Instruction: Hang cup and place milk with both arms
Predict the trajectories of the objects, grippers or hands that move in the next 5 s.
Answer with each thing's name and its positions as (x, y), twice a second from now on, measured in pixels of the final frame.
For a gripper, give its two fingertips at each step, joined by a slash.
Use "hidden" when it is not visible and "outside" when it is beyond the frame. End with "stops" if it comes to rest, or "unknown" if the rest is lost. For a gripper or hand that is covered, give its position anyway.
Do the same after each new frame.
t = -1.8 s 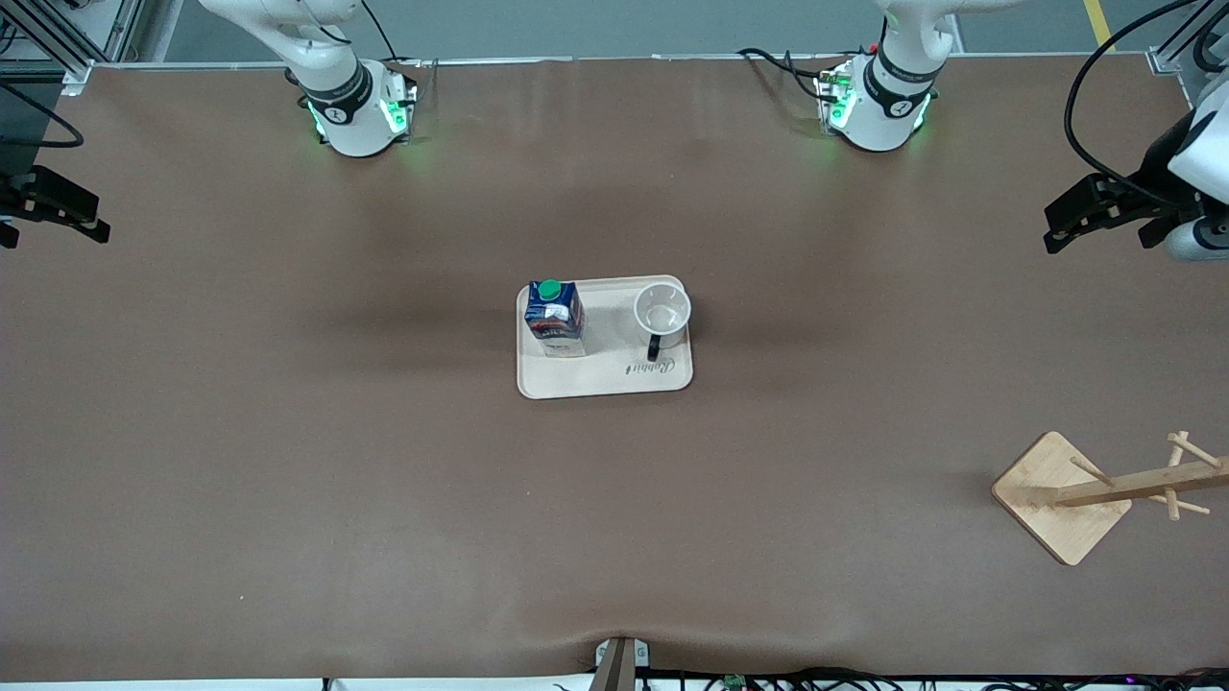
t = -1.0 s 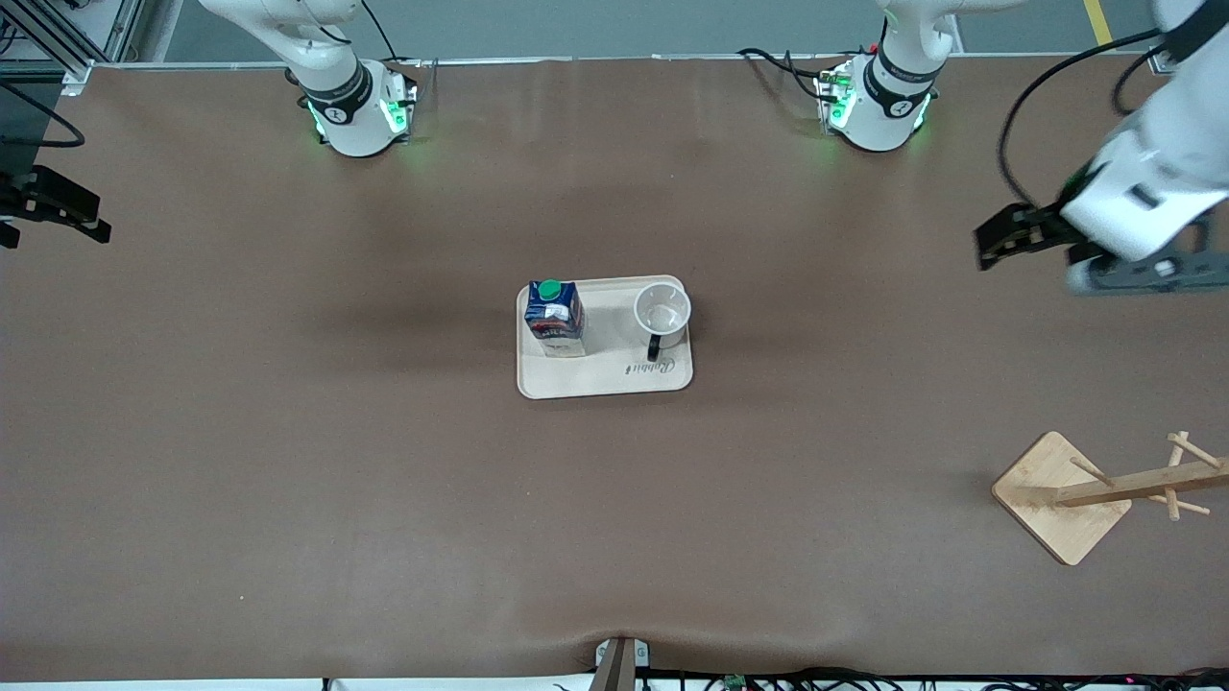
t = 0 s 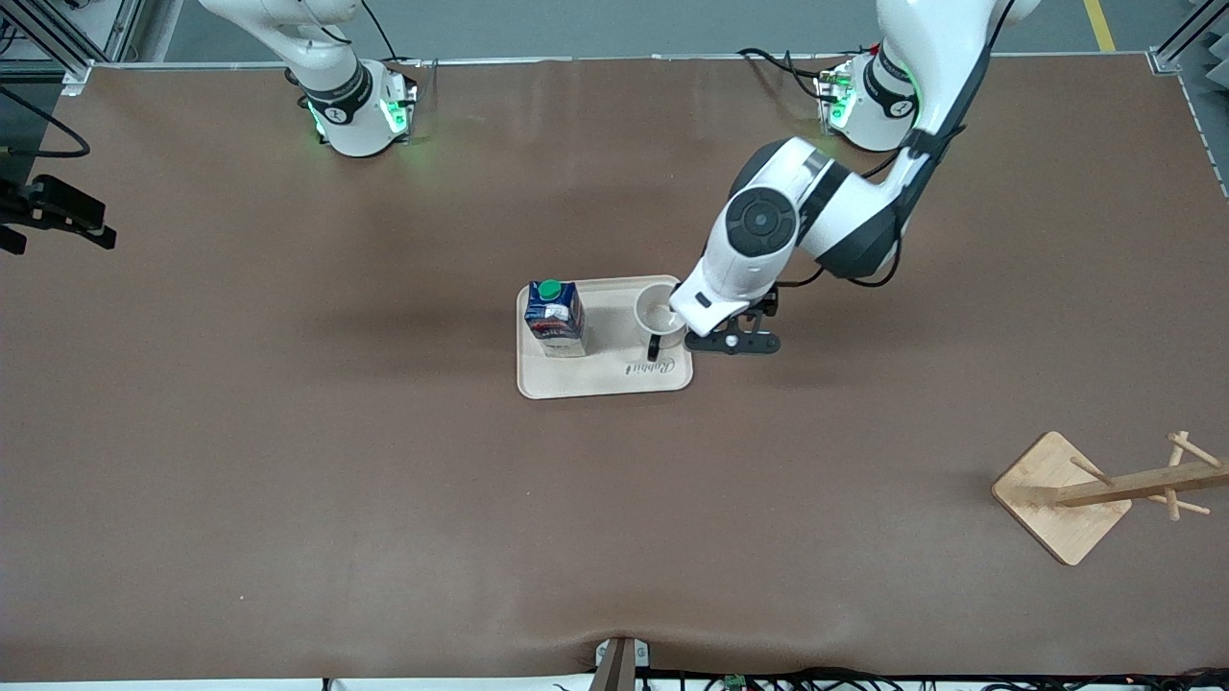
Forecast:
white smiley mug: (663, 315) (663, 315) (663, 315) (738, 336) (826, 359) (936, 370) (1046, 381) (1140, 392) (1156, 402) (1156, 421) (1152, 442)
robot's left gripper: (690, 310)/(746, 313) (670, 311)/(712, 315) (682, 319)/(688, 319) (705, 341)/(709, 342) (865, 350)/(870, 350) (1060, 349)/(1066, 350) (1159, 359)/(1165, 361) (1189, 393)/(1195, 395) (1209, 404)/(1215, 406) (1219, 404)/(1225, 406) (1201, 397)/outside
robot's right gripper: (27, 246)/(110, 241) (32, 250)/(114, 245) (55, 268)/(132, 263) (55, 270)/(133, 264) (92, 287)/(169, 277) (136, 322)/(207, 311) (189, 323)/(252, 312) (301, 301)/(357, 301) (438, 285)/(493, 288) (486, 290)/(541, 288) (511, 297)/(566, 295)

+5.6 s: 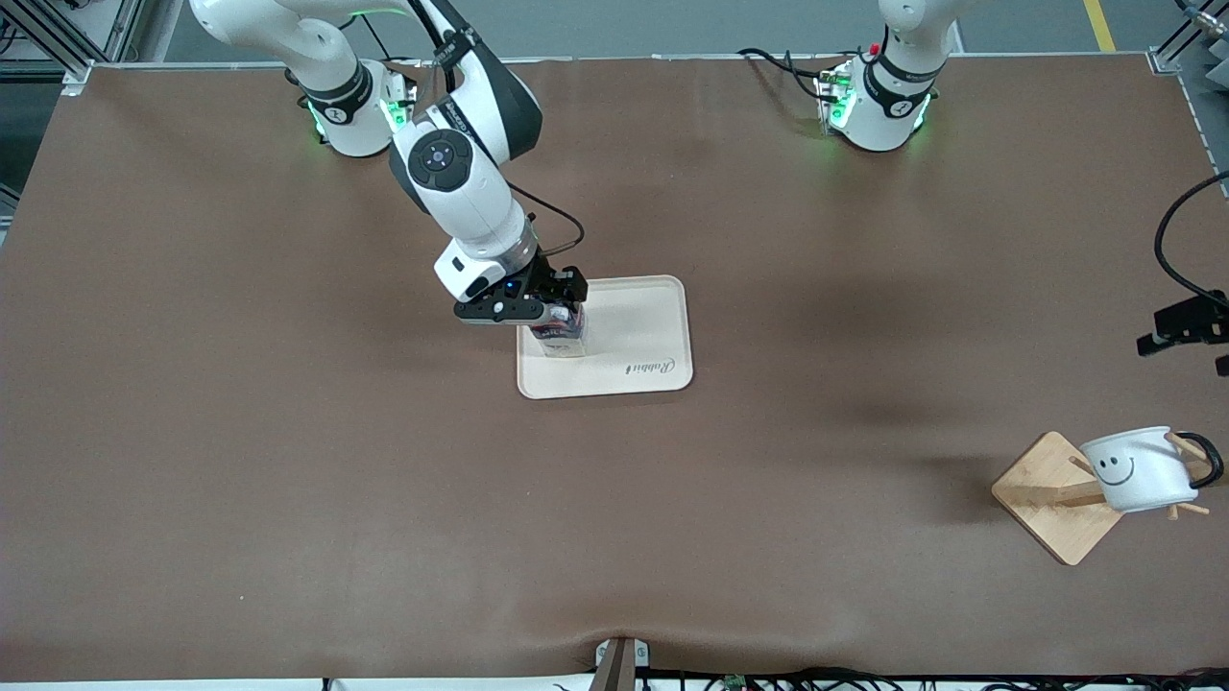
blue milk carton: (555, 315) (536, 296) (470, 293) (318, 342) (259, 364) (238, 363) (243, 352) stops
robot's left gripper: (1145, 352)/(1219, 371) (1101, 310)/(1181, 307) stops
robot's right gripper: (525, 307)/(575, 307) (525, 298)/(559, 300) (448, 280)/(483, 285) (275, 337)/(311, 341) (191, 366)/(226, 366) (191, 358)/(224, 358) (199, 346)/(230, 346) (200, 342)/(234, 343) (195, 336)/(249, 337) (187, 338)/(242, 339) (170, 331)/(228, 330)

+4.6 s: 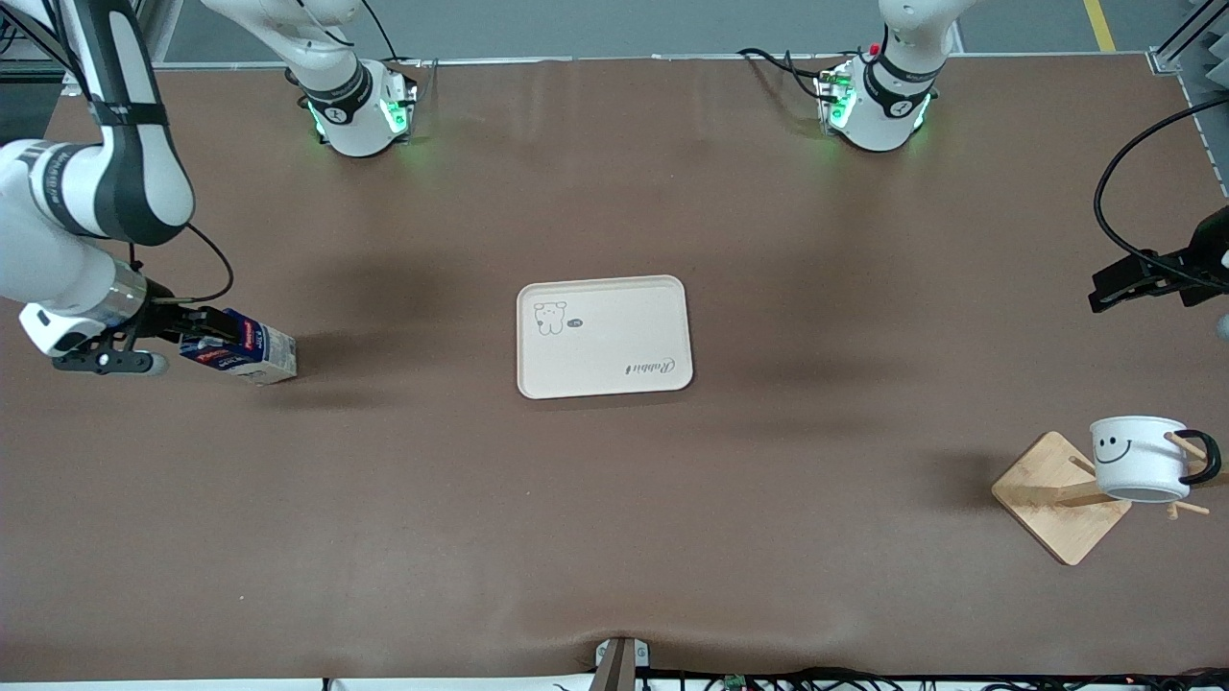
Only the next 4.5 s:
robot's left gripper: (1097, 305)/(1181, 299) (1099, 305)/(1183, 299) (1099, 303)/(1184, 297) (1100, 301)/(1185, 295) (1100, 301)/(1185, 295) (1096, 301)/(1182, 295) (1092, 301)/(1177, 296) (1088, 300)/(1174, 296) (1082, 285)/(1173, 282) (1077, 258)/(1166, 253)
robot's right gripper: (178, 337)/(234, 338) (177, 335)/(236, 332) (92, 303)/(167, 296) (79, 245)/(162, 233) (60, 237)/(142, 219) stops

